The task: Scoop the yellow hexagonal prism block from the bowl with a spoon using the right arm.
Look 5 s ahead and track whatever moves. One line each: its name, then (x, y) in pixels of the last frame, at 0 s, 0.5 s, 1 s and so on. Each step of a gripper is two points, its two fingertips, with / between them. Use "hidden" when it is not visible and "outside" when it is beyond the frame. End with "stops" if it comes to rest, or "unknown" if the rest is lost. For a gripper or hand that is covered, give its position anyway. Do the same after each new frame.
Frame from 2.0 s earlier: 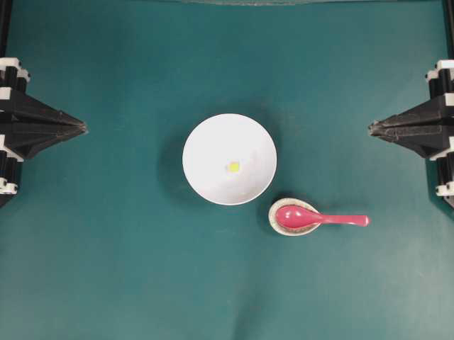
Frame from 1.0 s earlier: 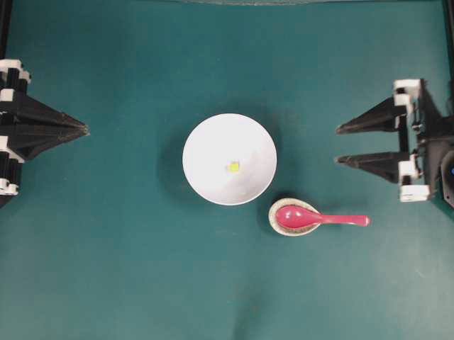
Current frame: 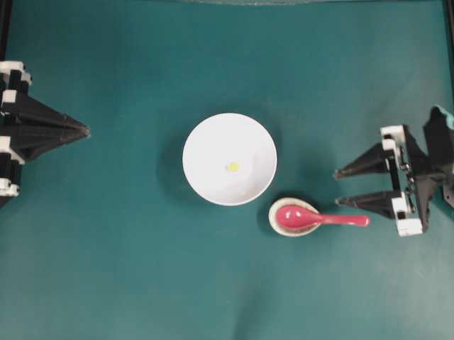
robot's right gripper: (345, 209)/(339, 167) (342, 220)/(338, 178) (337, 238)/(333, 196) (334, 237)/(332, 196) (335, 238)/(333, 197) (335, 237)/(334, 196) (335, 236)/(334, 196) (335, 233)/(334, 199) (335, 232)/(334, 201) stops

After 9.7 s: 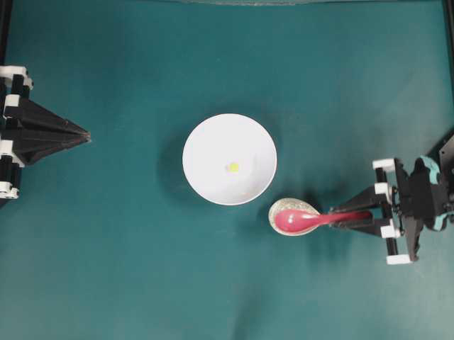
red spoon: (320, 220) (318, 180) (313, 149) (295, 145) (270, 146) (264, 145) (269, 145) (267, 152) (263, 156) (259, 159) (254, 162)
yellow hexagonal block: (234, 167) (234, 167) (234, 167) (234, 167) (234, 167) (234, 167) (234, 167) (234, 167) (233, 167) (228, 165) (222, 164)
robot's right gripper: (339, 231)/(336, 206) (343, 185)/(340, 159) (337, 157)/(336, 131) (314, 154)/(312, 128) (292, 156)/(290, 131) (282, 150)/(283, 126) (287, 155)/(288, 131) (286, 163)/(288, 139) (282, 165)/(284, 141) (283, 169)/(284, 146) (270, 170)/(271, 147)

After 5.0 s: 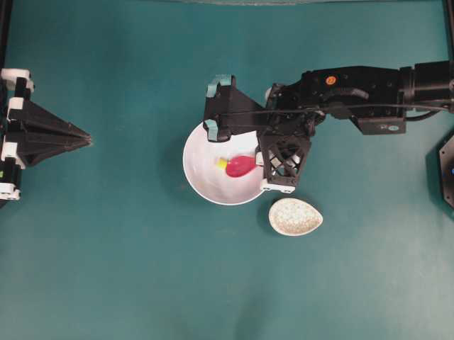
red spoon: (254, 162) (245, 161) (238, 159) (231, 157) (228, 156) (230, 153) (250, 148) (271, 144) (276, 147) (277, 151) (274, 155)
yellow hexagonal block: (222, 164) (213, 159) (205, 155) (198, 150) (229, 165) (235, 168) stops
robot's right gripper: (270, 170)/(271, 147) (255, 168)/(257, 145) (249, 167)/(251, 144) (245, 166)/(248, 143) (242, 165)/(244, 142) (246, 162)/(248, 139) (272, 153)/(274, 128) (295, 155)/(300, 130) (295, 155)/(301, 130) (293, 160)/(299, 135) (285, 165)/(291, 141)

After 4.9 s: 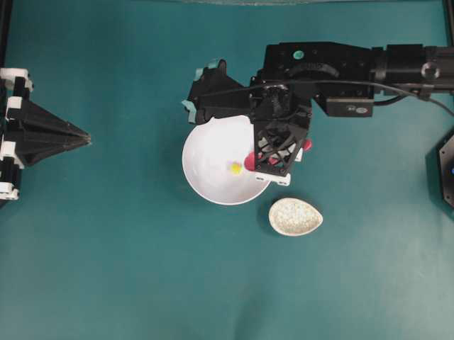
red spoon: (275, 154) (270, 157) (270, 162) (265, 163) (257, 162) (248, 157) (240, 152) (235, 148) (238, 147) (241, 144) (251, 140)
yellow hexagonal block: (236, 169) (236, 169) (236, 169) (233, 167) (223, 162) (215, 157) (208, 151) (209, 147) (227, 146) (241, 147) (235, 157)
robot's right gripper: (289, 164)/(295, 141) (281, 166)/(287, 143) (282, 172)/(288, 149) (278, 172)/(283, 150) (268, 172)/(274, 150) (249, 162)/(254, 140) (242, 162)/(248, 140) (243, 157)/(250, 135) (248, 157)/(256, 136) (250, 144)/(256, 128) (264, 137)/(269, 120)

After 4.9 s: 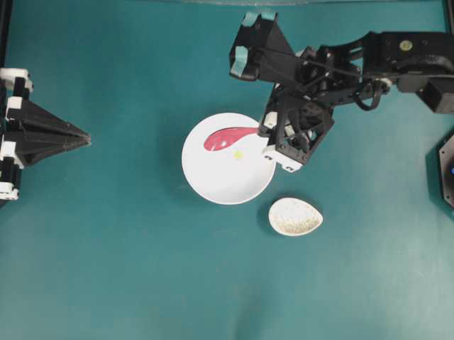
red spoon: (245, 136) (273, 152) (306, 188) (318, 210) (321, 217) (319, 218) stops
yellow hexagonal block: (238, 154) (225, 165) (222, 168) stops
robot's right gripper: (258, 137)/(264, 120) (288, 148)/(292, 131) (328, 191)/(331, 176) (337, 216)/(339, 202) (339, 221)/(341, 207) (339, 232)/(341, 198) (336, 236)/(331, 198) (338, 232)/(327, 195) (340, 208)/(336, 173) (335, 235)/(332, 198) (339, 235)/(337, 198)

